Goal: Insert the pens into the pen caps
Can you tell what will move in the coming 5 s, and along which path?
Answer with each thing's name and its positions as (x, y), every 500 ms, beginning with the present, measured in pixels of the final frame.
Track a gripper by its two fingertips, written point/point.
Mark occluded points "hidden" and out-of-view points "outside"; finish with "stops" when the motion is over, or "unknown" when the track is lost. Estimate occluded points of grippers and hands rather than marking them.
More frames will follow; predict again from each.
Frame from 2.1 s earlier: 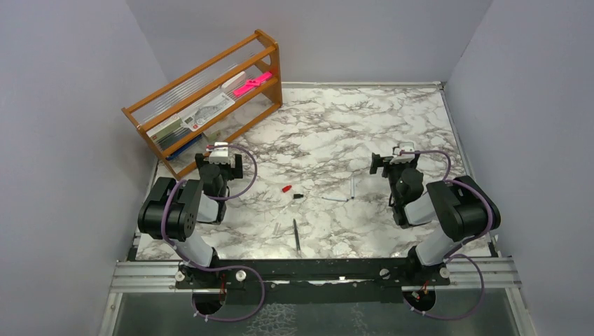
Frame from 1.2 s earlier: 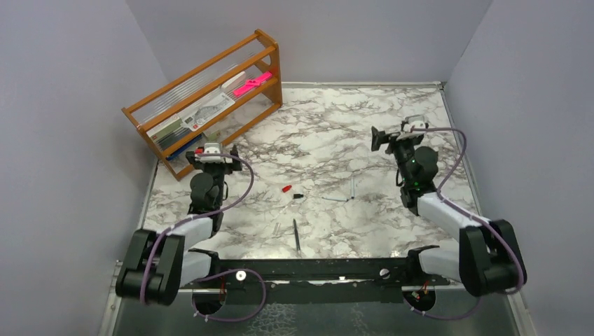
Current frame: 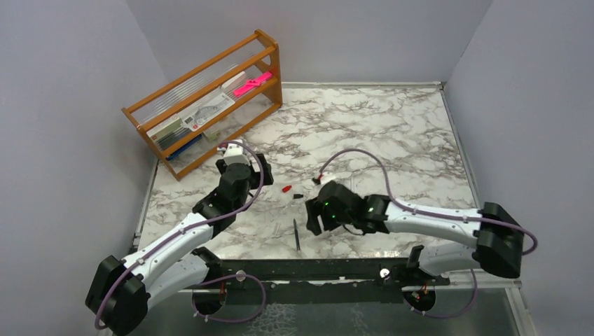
dark pen: (296, 234) (296, 234) (295, 235) (294, 235) hidden (313, 213) hidden hidden hidden hidden hidden
robot's left gripper: (244, 168)/(270, 165) (235, 172)/(260, 165) (231, 174)/(257, 167) (233, 175)/(258, 169) (250, 172)/(274, 169) (247, 176)/(270, 173) (240, 168)/(266, 162) (225, 169)/(249, 158) stops
robot's right gripper: (308, 224)/(324, 216) (293, 231)/(308, 224) (288, 232)/(300, 226) (290, 228)/(292, 228) (302, 202)/(304, 202) (309, 205)/(317, 203) (281, 214)/(298, 207) (268, 228)/(285, 220) (268, 228)/(281, 223) (273, 227)/(277, 225) (279, 223)/(282, 221)

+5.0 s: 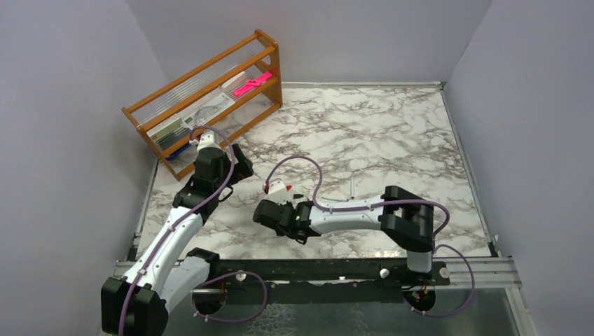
dark pen: hidden (312, 212) (312, 212) (312, 212) (309, 205) (306, 194) (305, 192) (305, 186) (304, 180) (300, 180) (300, 178)
robot's left gripper: (227, 172)/(250, 162) (253, 179)/(274, 174) (268, 193)/(290, 190) (261, 196)/(284, 192) (261, 197)/(284, 192) (296, 185)/(312, 189) (312, 186)/(313, 187) (312, 179)/(313, 180) stops
robot's right gripper: (279, 221)/(283, 220) (312, 194)/(315, 194) (314, 197)/(323, 195) (311, 210)/(321, 207) (311, 213)/(312, 213) (306, 194)/(308, 194) (306, 195)/(308, 194) (306, 202)/(308, 200) (303, 197)/(304, 196) (297, 199)/(298, 198) (297, 197)/(298, 196)

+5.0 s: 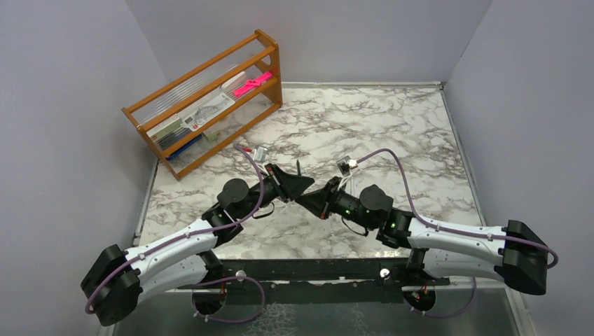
dark pen: (300, 178) (298, 179) (297, 171) (285, 170) (287, 173) (288, 174) (293, 182) (315, 201) (326, 201) (329, 200) (330, 199)
robot's left gripper: (312, 178)/(314, 179) (310, 179)/(311, 179) (305, 171)/(307, 172) (296, 171)/(298, 171) (297, 174)/(299, 175) (298, 176)/(299, 177) (305, 186)/(306, 187) (331, 203)/(331, 204) (340, 201)/(340, 202) stops
robot's right gripper: (297, 197)/(298, 196) (297, 195)/(306, 190) (324, 200)/(339, 196) (316, 200)/(326, 197) (314, 205)/(323, 201) (313, 203)/(320, 200) (318, 192)/(319, 192) (330, 162)/(332, 161) (334, 165)/(334, 165) stops

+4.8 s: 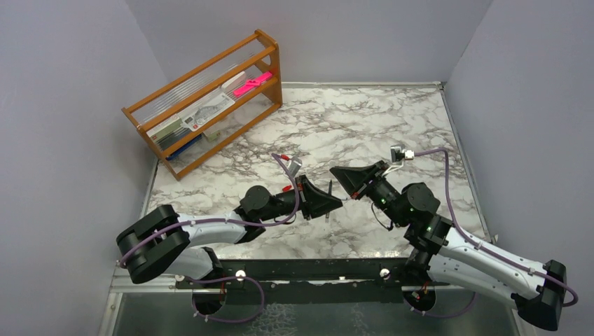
dark pen: (329, 200) (332, 196) (334, 195) (337, 193) (336, 190) (337, 187) (335, 179) (320, 153) hidden hidden (308, 161)
robot's left gripper: (342, 201)/(343, 202) (346, 197)/(347, 198) (347, 196)/(348, 197) (350, 192)/(351, 193) (349, 190)/(350, 192) (350, 184)/(351, 185) (349, 180)/(350, 181) (331, 150)/(333, 151) (310, 156)/(312, 157) (303, 160)/(309, 160) (300, 157)/(310, 157)
robot's right gripper: (333, 167)/(333, 167) (335, 169)/(335, 168) (337, 169)/(337, 168) (338, 169)/(339, 168) (339, 169)/(340, 169) (337, 165)/(338, 165) (341, 168)/(343, 167) (344, 180)/(352, 176) (341, 188)/(349, 186) (338, 193)/(351, 192) (332, 203)/(348, 198)

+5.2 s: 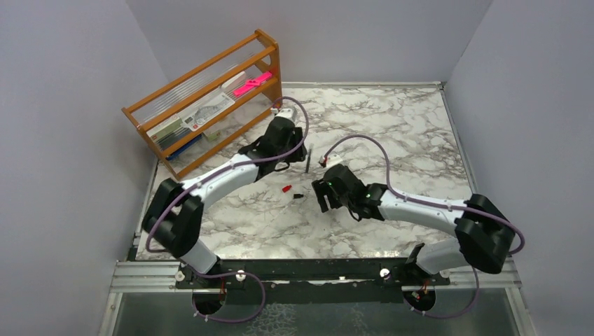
thin white pen: hidden (334, 199) (334, 199) (336, 197) (328, 188) (315, 172) (313, 167) (313, 159) (311, 153) (307, 148) (293, 131)
robot's left gripper: (296, 152)/(306, 152) (282, 158)/(291, 159) (280, 158)/(288, 158) (279, 157)/(286, 158) (298, 172)/(308, 173) (306, 151)/(311, 155) (314, 155)/(315, 156) (316, 145)/(316, 145) (318, 142)/(321, 145) (319, 147)/(319, 147) (300, 126)/(300, 126)
robot's right gripper: (320, 198)/(338, 189) (318, 193)/(334, 184) (324, 201)/(339, 193) (333, 198)/(336, 197) (322, 178)/(324, 178) (310, 171)/(311, 170) (308, 168)/(309, 167) (306, 170)/(310, 165) (307, 165)/(308, 164) (307, 163)/(308, 162) (309, 172)/(319, 165)

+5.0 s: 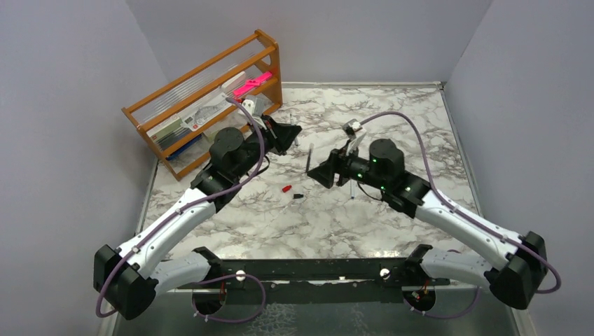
robot's left gripper: (299, 126)/(299, 126) (274, 161)/(274, 161) (267, 159)/(268, 159) (266, 161)/(267, 161) (265, 164)/(266, 164) (264, 165)/(265, 165) stops
robot's right gripper: (309, 172)/(319, 165) (299, 193)/(310, 185) (292, 192)/(302, 182) (294, 197)/(303, 187) (295, 199)/(300, 194) (303, 200)/(304, 199) (301, 201)/(302, 200) (295, 201)/(296, 200) (289, 197)/(290, 196) (284, 193)/(291, 184) (286, 193)/(293, 183)

